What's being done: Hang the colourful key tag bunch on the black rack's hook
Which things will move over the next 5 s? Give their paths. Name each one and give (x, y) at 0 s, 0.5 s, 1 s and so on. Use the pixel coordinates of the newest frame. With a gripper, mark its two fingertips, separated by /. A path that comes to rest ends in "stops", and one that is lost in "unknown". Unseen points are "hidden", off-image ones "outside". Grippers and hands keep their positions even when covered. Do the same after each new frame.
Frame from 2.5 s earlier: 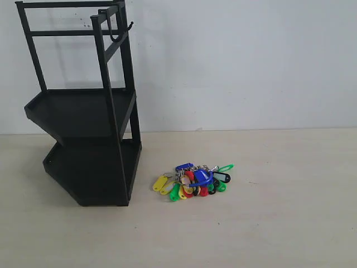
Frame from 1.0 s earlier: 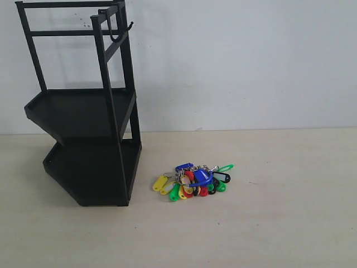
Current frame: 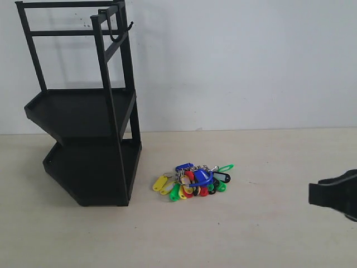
colourful key tag bunch: (192, 181) (192, 181) (192, 181) (192, 181) (192, 181) (191, 181) (189, 181) (186, 180) (183, 178) (182, 178) (180, 177)
robot's right gripper: (322, 186)/(322, 186) (272, 193)/(272, 193) (220, 183)/(222, 184) (193, 185)/(208, 199) (192, 173)/(204, 185) (191, 173)/(203, 186) (193, 176)/(204, 189) (192, 174)/(203, 186) (189, 164)/(200, 175) (191, 164)/(203, 174) (189, 164)/(200, 176)

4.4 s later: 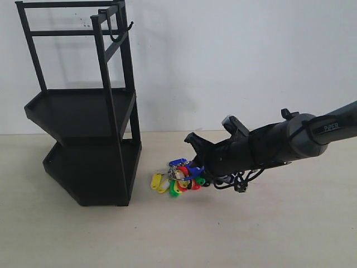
colourful key tag bunch: (182, 178) (181, 178) (176, 176) (174, 174) (176, 151) (190, 117) (201, 91) (197, 84) (202, 75) (195, 71) (183, 71)
robot's right gripper: (190, 164)/(202, 174) (189, 165)/(201, 175) (184, 166)/(193, 178) (188, 170)/(189, 172) (185, 131)/(186, 132) (195, 78)/(197, 78) (221, 60)/(223, 61) (225, 38)/(227, 39) (226, 26)/(228, 28) (217, 21)/(219, 23) (177, 27)/(180, 28)

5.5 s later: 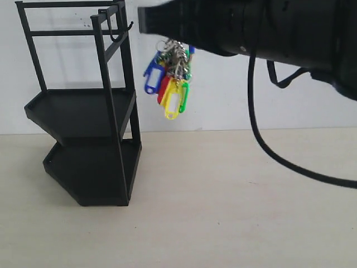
colourful key tag bunch: (171, 70) (158, 73) (145, 76) (139, 71) (135, 73) (131, 74) (129, 77) (124, 85) stops
robot's right gripper: (180, 19)/(183, 19) (175, 46)/(178, 45) (144, 30)/(148, 29) (131, 28)/(134, 28) (128, 31)/(131, 30) (119, 34)/(122, 33) (113, 36)/(116, 35) (157, 11)/(176, 4) (229, 36)/(230, 36) (268, 39)/(268, 39) outside

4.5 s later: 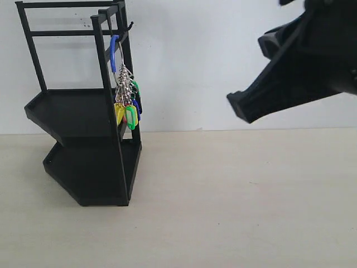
robot's right gripper: (268, 39)/(268, 39) outside outside outside outside outside outside outside outside stops

